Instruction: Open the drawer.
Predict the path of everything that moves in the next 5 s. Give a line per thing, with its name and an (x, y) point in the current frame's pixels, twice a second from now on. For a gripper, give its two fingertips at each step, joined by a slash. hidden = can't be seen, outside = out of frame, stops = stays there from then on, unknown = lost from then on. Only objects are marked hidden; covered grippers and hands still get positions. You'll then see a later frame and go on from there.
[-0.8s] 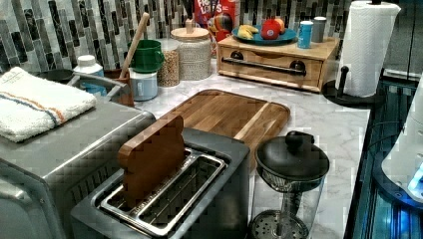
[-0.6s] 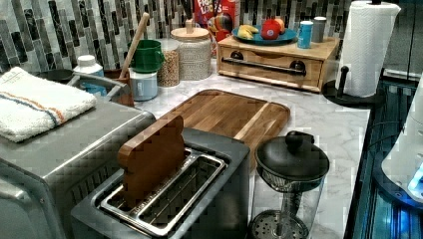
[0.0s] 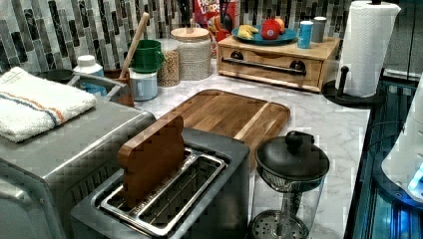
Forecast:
black two-finger robot gripper: (192, 27)/(223, 22) (207, 41)/(229, 32) (219, 42)/(234, 33) (235, 41)/(248, 33) (243, 48)/(257, 39) (247, 58)/(260, 50) (244, 79)/(255, 71) (239, 89)/(250, 80) (232, 92)/(247, 82) (225, 94)/(243, 85) (218, 104)/(237, 95)

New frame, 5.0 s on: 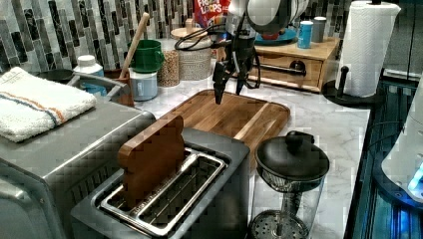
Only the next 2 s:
black two-finger robot gripper: (218, 104)/(237, 95) (215, 111)/(238, 101) (212, 115)/(237, 104) (208, 119)/(233, 107) (206, 121)/(231, 109)

